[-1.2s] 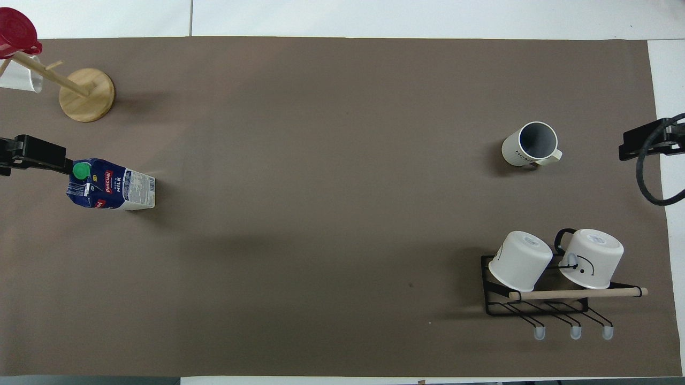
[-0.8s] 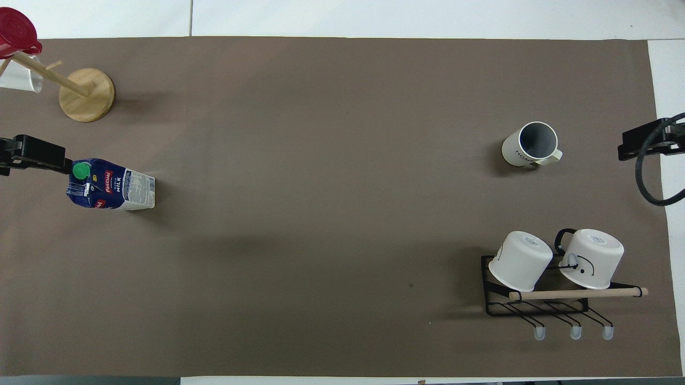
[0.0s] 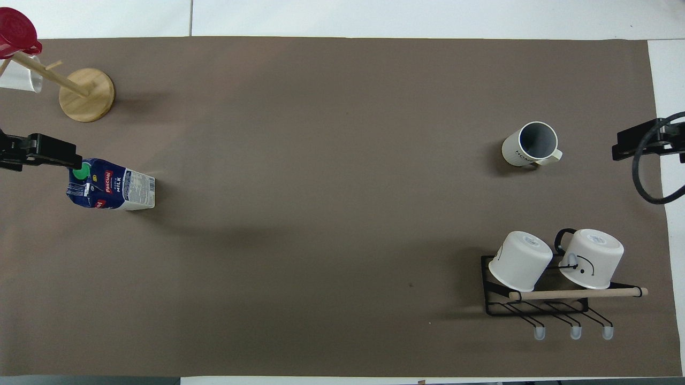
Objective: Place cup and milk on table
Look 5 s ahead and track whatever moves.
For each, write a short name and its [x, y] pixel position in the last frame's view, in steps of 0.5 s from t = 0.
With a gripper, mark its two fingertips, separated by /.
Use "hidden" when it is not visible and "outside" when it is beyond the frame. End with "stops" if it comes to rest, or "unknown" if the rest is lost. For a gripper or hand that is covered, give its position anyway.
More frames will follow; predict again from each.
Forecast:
blue and white milk carton: [111, 185] [111, 185] [111, 185] [111, 184] [106, 181] [96, 180] [91, 180] [92, 179] [94, 179] [167, 173] [255, 172]
white cup with grey interior: [531, 144] [531, 144] [531, 144] [531, 144] [529, 145] [515, 134] [452, 135] [401, 153] [370, 174] stops
robot's left gripper: [75, 161]/[19, 163] [95, 163]/[46, 166] [108, 174]/[64, 178] [106, 171]/[70, 175] [97, 171]/[78, 173] [76, 168]/[55, 170] [74, 169]/[54, 171] [74, 169]/[54, 171] [78, 168]/[57, 170] [153, 159]/[132, 160] [261, 157]/[241, 160]
robot's right gripper: outside/[621, 153] [606, 143]/[557, 147] [583, 127]/[546, 147] [567, 130]/[531, 147] [551, 134]/[535, 141] [546, 128]/[545, 128] [469, 132]/[467, 132] [399, 161]/[397, 160] [390, 175]/[388, 175] [399, 176]/[383, 172] [482, 150]/[437, 135]

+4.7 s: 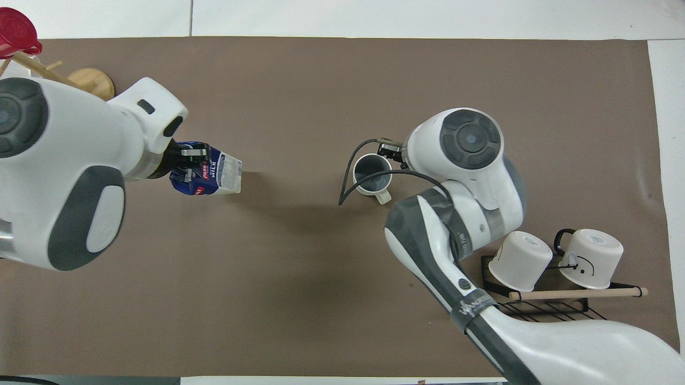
blue and white milk carton: [205, 170] [283, 173] hidden hidden [326, 174] stops
robot's left gripper: [198, 158]/[178, 159] [285, 160]/[265, 163] [325, 165]/[307, 168] [335, 169]/[317, 171] [337, 166]/[308, 170] [304, 143]/[254, 156] [182, 141]/[128, 151] [107, 148]/[52, 155] [64, 153]/[6, 160] [68, 158]/[11, 164] [61, 161]/[3, 167]
robot's right gripper: [421, 163]/[393, 154] [511, 148]/[462, 134] [621, 169]/[564, 158] [670, 183]/[609, 175] [681, 182]/[620, 173] [678, 173]/[616, 166] stops

